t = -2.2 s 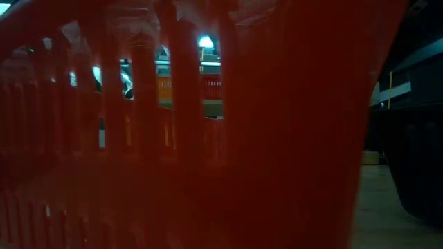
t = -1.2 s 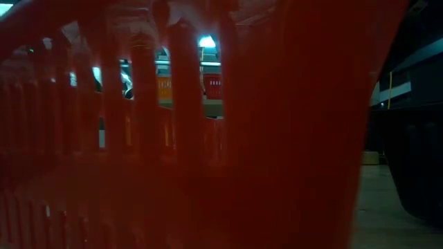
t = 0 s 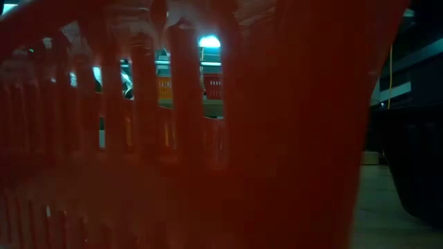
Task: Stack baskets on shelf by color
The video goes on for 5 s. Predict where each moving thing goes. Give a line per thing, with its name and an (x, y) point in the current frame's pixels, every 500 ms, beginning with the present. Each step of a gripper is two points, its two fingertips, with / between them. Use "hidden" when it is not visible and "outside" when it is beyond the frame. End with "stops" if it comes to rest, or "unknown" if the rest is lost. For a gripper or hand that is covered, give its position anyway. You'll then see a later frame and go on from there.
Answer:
orange plastic basket: (159, 145) (159, 145) (159, 145) (176, 97) hidden hidden hidden (173, 73) stops
black robot gripper: outside (166, 88)/(190, 86) (135, 133)/(167, 121) (167, 75)/(182, 73) outside outside outside (163, 66)/(175, 66) stops

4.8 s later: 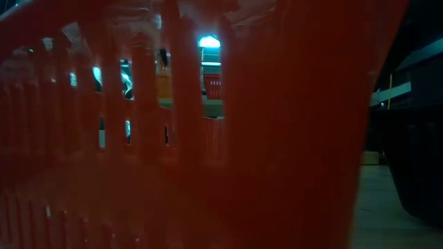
red plastic basket: (190, 128) (190, 128) (190, 128) (190, 128) (190, 128) (190, 128) (190, 128) (190, 128) (190, 128) (190, 128) (179, 124)
black plastic basket: (415, 163) (415, 163) (415, 163) (415, 163) (415, 163) (415, 163) (415, 163) (415, 163) (415, 163) (415, 163) (409, 103)
orange plastic basket: (173, 73) (173, 72) (173, 71) (173, 78) (174, 83) stops

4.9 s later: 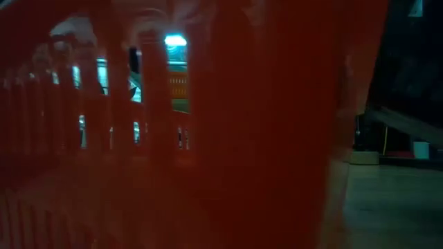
black plastic basket: (408, 90) (410, 156) (411, 161) (403, 152) hidden hidden hidden hidden hidden hidden hidden

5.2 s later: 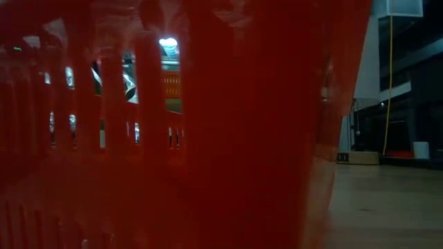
orange plastic basket: hidden hidden (194, 145) (194, 145) (193, 134) (188, 78) (182, 40) (174, 67) (174, 75) (173, 81) (173, 81)
black robot gripper: outside outside outside (166, 107)/(190, 105) (157, 114)/(171, 111) (164, 64)/(176, 63) (168, 30)/(178, 30) (164, 57)/(172, 54) (167, 62)/(177, 61) (167, 62)/(184, 61) outside

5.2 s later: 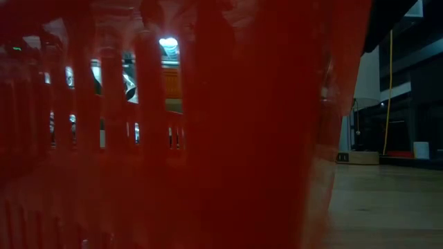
red plastic basket: (174, 124) (201, 124) (228, 124) (255, 124) stops

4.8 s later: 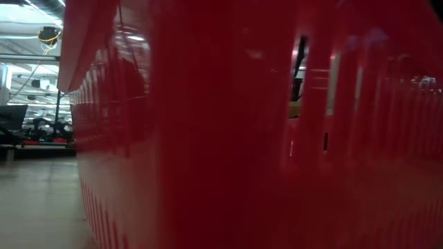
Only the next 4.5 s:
red plastic basket: (255, 124) (255, 124) (255, 124) (255, 124) (255, 124) (255, 124) (255, 124) (255, 124) (253, 128) (245, 148)
black robot gripper: outside outside outside outside outside outside outside outside (284, 132)/(306, 132) (248, 137)/(263, 137)

